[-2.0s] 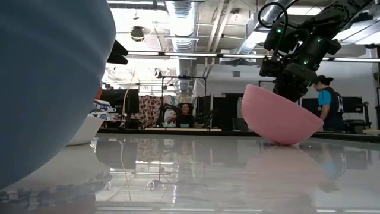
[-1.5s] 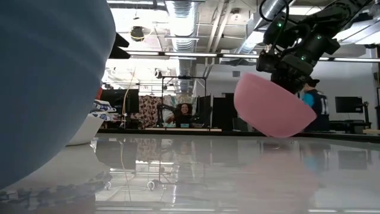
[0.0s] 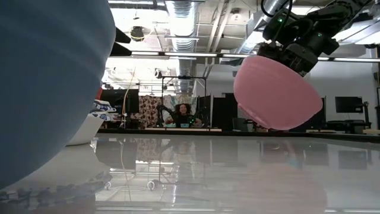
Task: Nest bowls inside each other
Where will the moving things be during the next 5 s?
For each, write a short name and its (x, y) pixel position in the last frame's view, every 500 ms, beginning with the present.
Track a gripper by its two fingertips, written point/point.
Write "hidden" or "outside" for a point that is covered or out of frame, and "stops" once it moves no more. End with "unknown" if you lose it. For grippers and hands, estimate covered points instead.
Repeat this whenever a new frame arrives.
pink bowl: (276, 93) (273, 77) (271, 69) (270, 61) (269, 53) (269, 46) (262, 53) (259, 54) (260, 55) (257, 50) (255, 44)
robot's left gripper: (130, 50)/(129, 38) (130, 50)/(129, 38) (130, 50)/(129, 39) (134, 38)/(133, 27) (135, 37)/(134, 25) (135, 36)/(133, 22) (133, 39)/(132, 27) (133, 42)/(130, 32) (133, 42)/(130, 32) (129, 32)/(126, 21) (116, 39)/(114, 30)
robot's right gripper: (260, 106)/(259, 106) (252, 95)/(252, 95) (248, 90)/(248, 90) (244, 79)/(244, 80) (241, 72)/(240, 73) (238, 64)/(238, 65) (239, 73)/(239, 73) (238, 75)/(238, 75) (240, 77)/(240, 78) (238, 74)/(237, 74) (235, 68)/(235, 68)

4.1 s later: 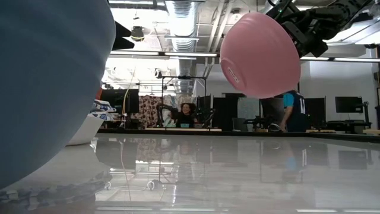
pink bowl: (260, 55) (257, 48) (255, 43) (256, 40) (256, 39) (256, 35) (258, 30) (261, 30) (261, 29) (274, 31) (279, 36)
robot's left gripper: (133, 42)/(130, 32) (125, 31)/(122, 20) (116, 40)/(113, 31) (116, 41)/(113, 33) (118, 49)/(115, 41) (119, 40)/(112, 29) (121, 43)/(117, 33) (121, 46)/(118, 37) (120, 47)/(117, 38) (119, 53)/(119, 46) (116, 58)/(119, 52)
robot's right gripper: (240, 77)/(240, 78) (236, 70)/(236, 71) (234, 66)/(234, 66) (234, 62)/(234, 62) (234, 63)/(234, 63) (232, 57)/(232, 57) (233, 52)/(232, 53) (234, 51)/(233, 52) (234, 51)/(233, 51) (237, 49)/(237, 49) (239, 48)/(238, 49)

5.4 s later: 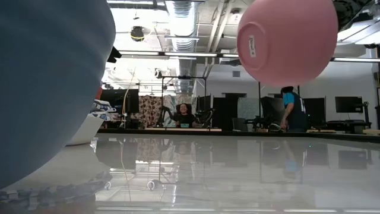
pink bowl: (288, 37) (297, 34) (251, 28) (205, 21) (152, 24) (99, 33) hidden hidden (64, 73) stops
robot's left gripper: (114, 59)/(119, 54) (114, 59)/(119, 54) (115, 58)/(119, 54) (118, 54)/(118, 49) (119, 52)/(120, 47) (111, 57)/(116, 56) (86, 55)/(96, 60) (82, 54)/(92, 60) (85, 56)/(95, 61) (97, 36)/(104, 37) (95, 31)/(94, 23)
robot's right gripper: (243, 49)/(242, 49) (247, 45)/(246, 46) (244, 41)/(243, 41) (194, 32)/(193, 32) (145, 31)/(145, 31) (89, 32)/(89, 32) (86, 45)/(86, 45) (82, 65)/(82, 65) (78, 60)/(81, 64) (87, 36)/(93, 45) (137, 3)/(136, 9)

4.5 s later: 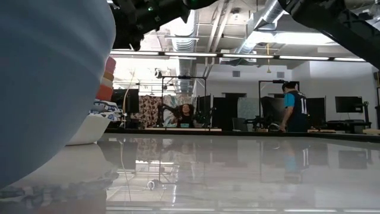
robot's left gripper: (97, 36)/(104, 37) (95, 31)/(94, 23) (102, 37)/(98, 28) (106, 16)/(99, 5) (126, 12)/(123, 2) (127, 0)/outside (122, 5)/outside (122, 6)/outside (122, 6)/outside (122, 7)/outside (116, 0)/outside
robot's right gripper: (87, 36)/(93, 45) (137, 3)/(136, 9) outside/(225, 14) (337, 21)/(327, 37) outside/(374, 53) (376, 25)/(355, 44) outside outside outside outside outside

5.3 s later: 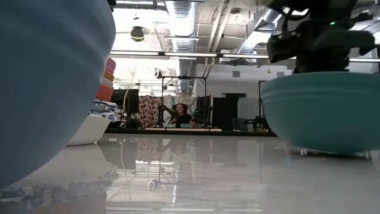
teal bowl: (331, 111) (305, 112) (259, 113) (183, 60) (134, 32) (97, 37) (66, 49) (65, 52) stops
robot's left gripper: (112, 7)/(114, 1) (110, 10)/(113, 4) (108, 18)/(111, 14) (103, 20)/(108, 17) (92, 17)/(98, 16) (77, 14)/(84, 14) (76, 17)/(82, 17) (76, 18)/(82, 17) (85, 28)/(89, 23) (96, 46)/(97, 43) (84, 23)/(84, 23)
robot's right gripper: (315, 120)/(315, 120) (292, 119)/(292, 119) (259, 105)/(259, 105) (195, 54)/(195, 54) (138, 26)/(138, 26) outside (84, 28)/(84, 28) (94, 41)/(95, 42) (128, 13)/(127, 16) outside outside

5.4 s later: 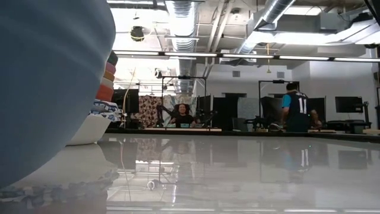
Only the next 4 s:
blue bowl: (43, 82) (43, 82) (43, 82) (43, 82) (43, 82) (44, 82) (63, 83) (99, 73) (117, 7)
robot's left gripper: (87, 51)/(87, 51) (89, 31)/(89, 31) (89, 2)/outside (89, 3)/outside (88, 7)/outside (88, 12)/outside (89, 16)/(81, 3) (90, 16)/(85, 5) (83, 23)/(83, 16)
robot's right gripper: outside outside (184, 0)/(173, 14) (111, 33)/(121, 60) outside/(87, 31) (64, 60)/(93, 82) (83, 87)/(100, 100) (141, 104)/(142, 104) (146, 25)/(146, 25)

